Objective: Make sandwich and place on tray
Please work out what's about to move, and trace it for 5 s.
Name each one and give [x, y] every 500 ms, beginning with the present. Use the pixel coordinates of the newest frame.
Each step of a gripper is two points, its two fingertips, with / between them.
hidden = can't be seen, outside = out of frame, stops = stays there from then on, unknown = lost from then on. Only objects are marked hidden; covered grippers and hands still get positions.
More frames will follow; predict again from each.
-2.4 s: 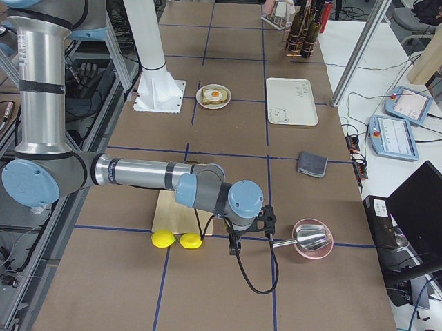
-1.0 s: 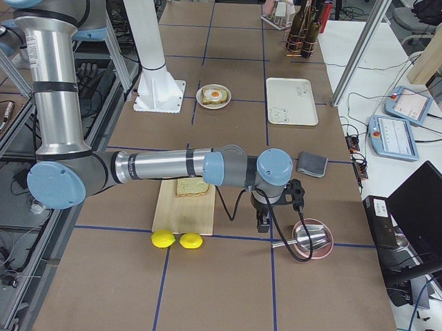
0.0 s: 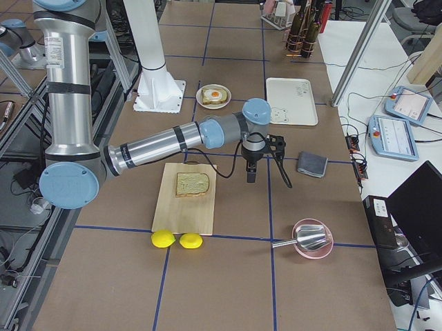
plain bread slice: [192, 184] [192, 184] [192, 184] [192, 184] [192, 184] [192, 184] [192, 184] [192, 182] [193, 178] [196, 166] [203, 145]
robot's left gripper: [257, 12]/[258, 16] [251, 25]/[252, 28] [245, 36]/[248, 40] stops
robot's right gripper: [245, 159]/[244, 178] [220, 167]/[218, 186] [204, 173]/[201, 192] [200, 181]/[198, 199] [197, 183]/[195, 198] [194, 187]/[193, 198] [193, 188]/[192, 197] [193, 191]/[193, 193] [195, 185]/[195, 186] [197, 173]/[197, 174] [207, 150]/[207, 151]

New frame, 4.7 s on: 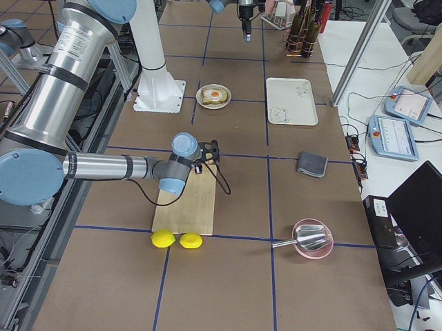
plain bread slice: [198, 159] [206, 136] [213, 112] [218, 94] [214, 93] [214, 93] [214, 93] [214, 93] hidden hidden hidden
robot's left gripper: [244, 39]/[247, 43] [244, 40]/[246, 43] [244, 40]/[246, 43] [244, 40]/[246, 43] [244, 40]/[247, 43] [244, 40]/[247, 44] [244, 41]/[247, 44] [235, 51]/[237, 56] [221, 66]/[224, 71] [216, 77]/[217, 81] [212, 82]/[213, 85]
robot's right gripper: [199, 166]/[199, 167] [215, 135]/[215, 136] [230, 100]/[229, 101] [220, 91]/[220, 92] [215, 93]/[215, 94] [215, 95]/[215, 96] [218, 89]/[217, 103] [233, 90]/[229, 106] [237, 100]/[235, 115] [237, 110]/[238, 125] [235, 110]/[236, 126]

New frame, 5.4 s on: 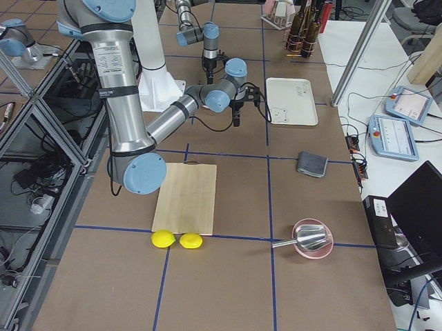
plain bread slice: hidden hidden [215, 92] [224, 86] [237, 80] [259, 83] [280, 86] [294, 89] stops
round white plate: [213, 97] [213, 97] [213, 97] [222, 92] [235, 87] [256, 89] [277, 92] [291, 94] stops
bread slice with fried egg: hidden hidden hidden hidden [235, 85] [256, 88] [276, 91] [290, 94] [290, 95] stops
robot's left gripper: [208, 85]/[208, 88] [207, 88]/[208, 89] [208, 87]/[208, 87] [212, 82]/[213, 83] [222, 78]/[223, 78] [241, 80]/[241, 80] [264, 84]/[265, 84] [274, 90]/[275, 90] [274, 92]/[275, 92] [272, 89]/[277, 89] [258, 74]/[266, 76]
robot's right gripper: [235, 110]/[236, 126] [234, 112]/[235, 127] [233, 115]/[234, 131] [232, 132]/[235, 148] [230, 146]/[235, 163] [230, 153]/[235, 171] [230, 162]/[235, 180] [230, 162]/[235, 181] [230, 162]/[235, 181] [231, 162]/[235, 181] [231, 168]/[234, 187]

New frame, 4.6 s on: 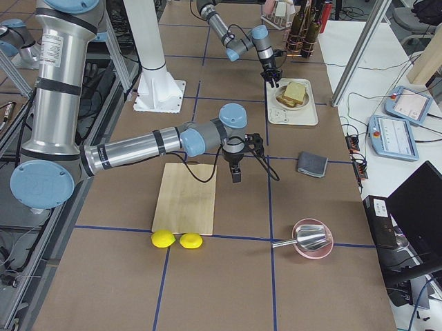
robot's left gripper: [271, 88]/[276, 88] [256, 70]/[264, 72] [251, 42]/[256, 47] [257, 19]/[258, 26] [251, 1]/[250, 7] outside/[245, 2] outside outside stops
robot's right gripper: [231, 162]/[235, 181] [230, 171]/[234, 190] [229, 200]/[234, 221] [236, 215]/[241, 238] [245, 206]/[248, 230] [248, 204]/[249, 228] [247, 207]/[247, 231] [248, 207]/[247, 233] [242, 210]/[241, 236] [237, 214]/[236, 240] [237, 214]/[236, 240]

